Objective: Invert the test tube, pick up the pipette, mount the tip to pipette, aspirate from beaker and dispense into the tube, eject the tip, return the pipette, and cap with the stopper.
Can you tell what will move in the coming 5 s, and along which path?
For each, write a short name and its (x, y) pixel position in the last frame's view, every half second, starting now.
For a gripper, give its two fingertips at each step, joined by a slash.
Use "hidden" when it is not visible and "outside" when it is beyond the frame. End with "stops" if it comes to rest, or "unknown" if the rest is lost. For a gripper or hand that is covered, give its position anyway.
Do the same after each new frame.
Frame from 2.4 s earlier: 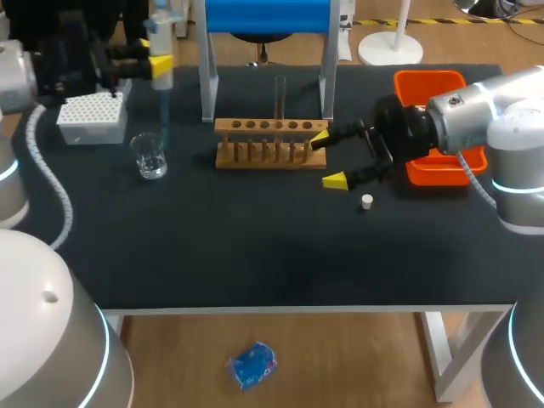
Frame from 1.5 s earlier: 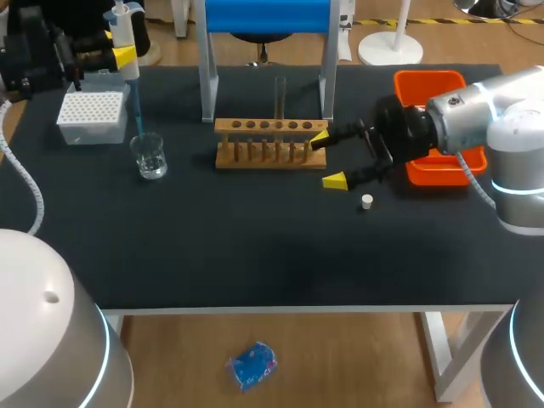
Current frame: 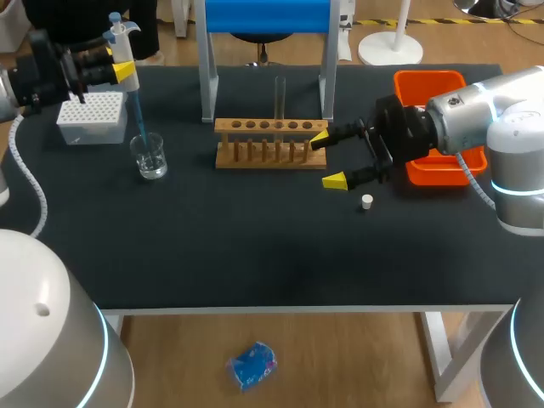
white and blue pipette with blue tip: (128, 75) (133, 84) (136, 94) (134, 99) stops
robot's left gripper: (129, 55)/(133, 62) (134, 63)/(138, 71) (138, 74)/(141, 81) (137, 80)/(140, 88) stops
robot's right gripper: (319, 182)/(308, 149) (319, 182)/(308, 149) (319, 182)/(308, 149) (319, 182)/(308, 149) (319, 182)/(308, 149) (319, 182)/(308, 149) (318, 179)/(305, 145) (291, 124)/(282, 90) (246, 100)/(237, 65) (243, 99)/(234, 63) (205, 85)/(196, 51)

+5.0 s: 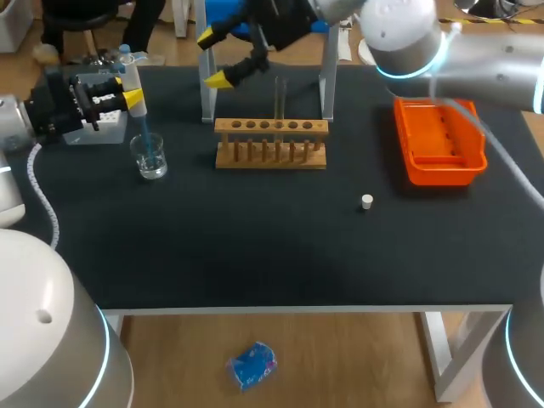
robot's right gripper: (205, 85)/(196, 51) (184, 85)/(175, 53) (176, 85)/(167, 54) (165, 71)/(159, 50) (146, 49)/(146, 49) (129, 49)/(129, 49) (121, 44)/(121, 44) stops

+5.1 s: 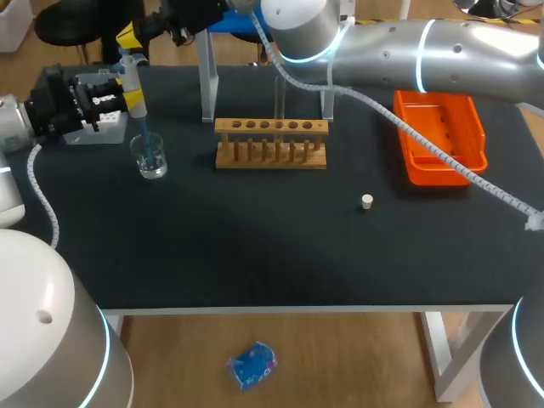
robot's right gripper: (117, 45)/(117, 44) (118, 47)/(118, 46) (119, 50)/(119, 50) (121, 56)/(121, 56) (122, 59)/(122, 59) (122, 60)/(122, 60) (122, 58)/(122, 58) (120, 49)/(120, 49) (119, 46)/(119, 46) (132, 47)/(128, 29) (174, 77)/(165, 46)

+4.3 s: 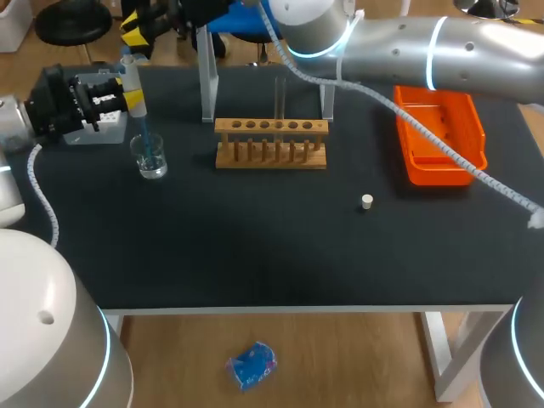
robot's right gripper: (122, 42)/(121, 33) (154, 64)/(147, 34) (199, 101)/(189, 68) (212, 119)/(202, 85) (221, 114)/(213, 81) (275, 108)/(267, 75) (317, 108)/(308, 75) (313, 111)/(307, 82) (306, 114)/(299, 86) (302, 110)/(296, 83) (300, 110)/(294, 82)

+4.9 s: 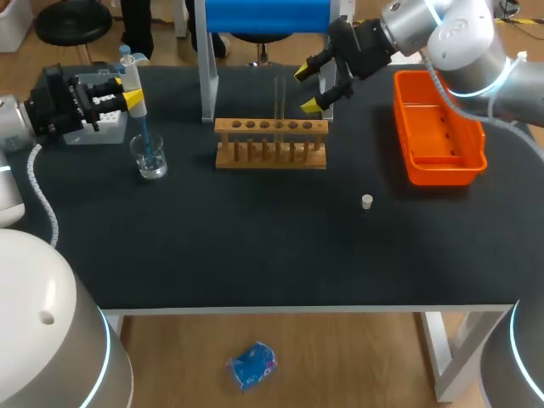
white and blue pipette with blue tip: (135, 102) (134, 98) (133, 94) (131, 87) (130, 86) (124, 45) (125, 12) (152, 15) (188, 17) (245, 19) (274, 19)
robot's left gripper: (138, 83)/(141, 90) (138, 83)/(141, 90) (136, 75)/(139, 82) (133, 67)/(137, 75) (132, 66)/(136, 74) (127, 21)/(130, 29) outside outside outside outside outside

